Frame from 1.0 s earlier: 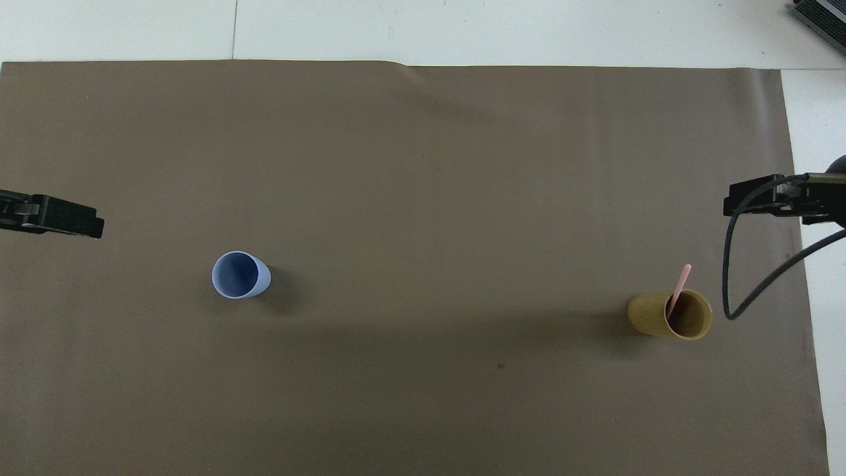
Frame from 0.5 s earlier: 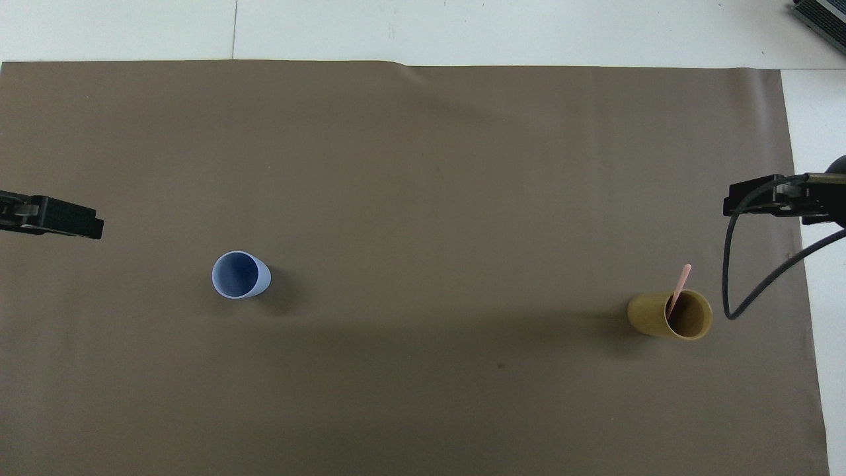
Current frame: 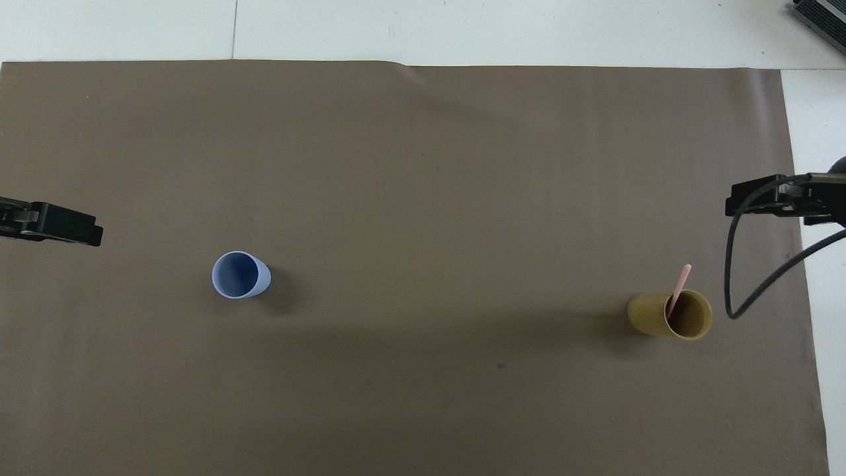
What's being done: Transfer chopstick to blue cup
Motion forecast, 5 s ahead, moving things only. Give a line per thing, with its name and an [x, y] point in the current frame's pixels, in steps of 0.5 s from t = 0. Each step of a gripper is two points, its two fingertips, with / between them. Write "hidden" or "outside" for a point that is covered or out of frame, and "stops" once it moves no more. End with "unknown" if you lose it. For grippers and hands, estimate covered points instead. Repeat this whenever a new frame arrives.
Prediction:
blue cup: [241, 275] [241, 275] [241, 275] [241, 275] [241, 275] [246, 269] [309, 274] [407, 291] [428, 285] [427, 282] [432, 287]
pink chopstick: [677, 292] [677, 292] [677, 292] [677, 292] [677, 292] [677, 292] [676, 293] [675, 294] [681, 296] [695, 298] [703, 277]
robot's left gripper: [93, 235]/[15, 229] [92, 243]/[16, 230] [122, 234]/[55, 225] [210, 255]/[158, 252] [249, 273]/[201, 270] [232, 270]/[223, 269] [288, 260]/[285, 260] [396, 290]/[393, 290] [405, 279]/[402, 279] [413, 276]/[393, 274] [366, 232]/[312, 235]
robot's right gripper: [807, 214]/[732, 207] [807, 215]/[732, 207] [807, 216]/[732, 208] [782, 216]/[712, 209] [731, 228]/[671, 228] [716, 245]/[660, 252] [715, 252]/[660, 261] [699, 257]/[662, 268] [685, 258]/[680, 259] [725, 235]/[720, 236] [738, 226]/[733, 226]

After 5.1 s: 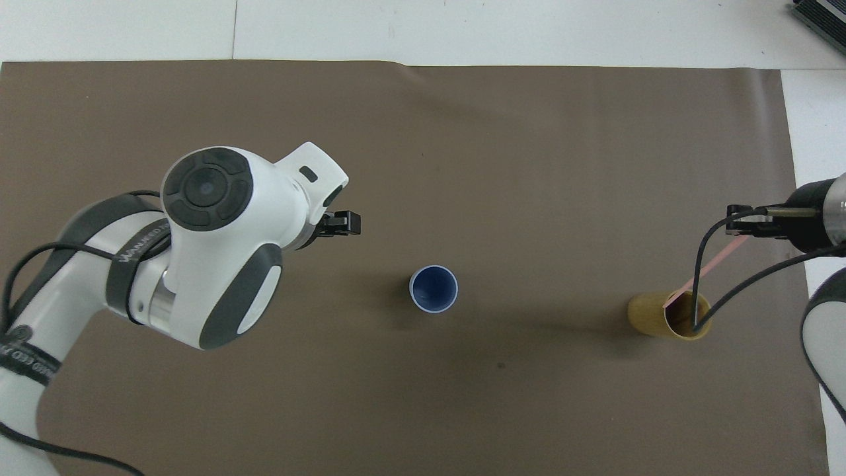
pink chopstick: [705, 271] [635, 282] [541, 271] [472, 257] [456, 266] [447, 276] [443, 267] stops
robot's left gripper: [342, 227]/[287, 229] [219, 222]/[159, 217] [135, 227]/[74, 215] [101, 222]/[31, 208] [87, 230]/[14, 217] [79, 235]/[3, 227] [75, 243]/[1, 237] [74, 244]/outside [72, 239]/outside [73, 236]/outside [58, 236]/outside
robot's right gripper: [735, 227]/[729, 226] [671, 243]/[665, 240] [583, 244]/[579, 240] [515, 235]/[512, 231] [499, 240]/[496, 236] [479, 255]/[475, 251] [497, 269]/[459, 234] [610, 247]/[546, 230] [747, 227]/[673, 215] [797, 208]/[723, 196] [799, 214]/[726, 204]

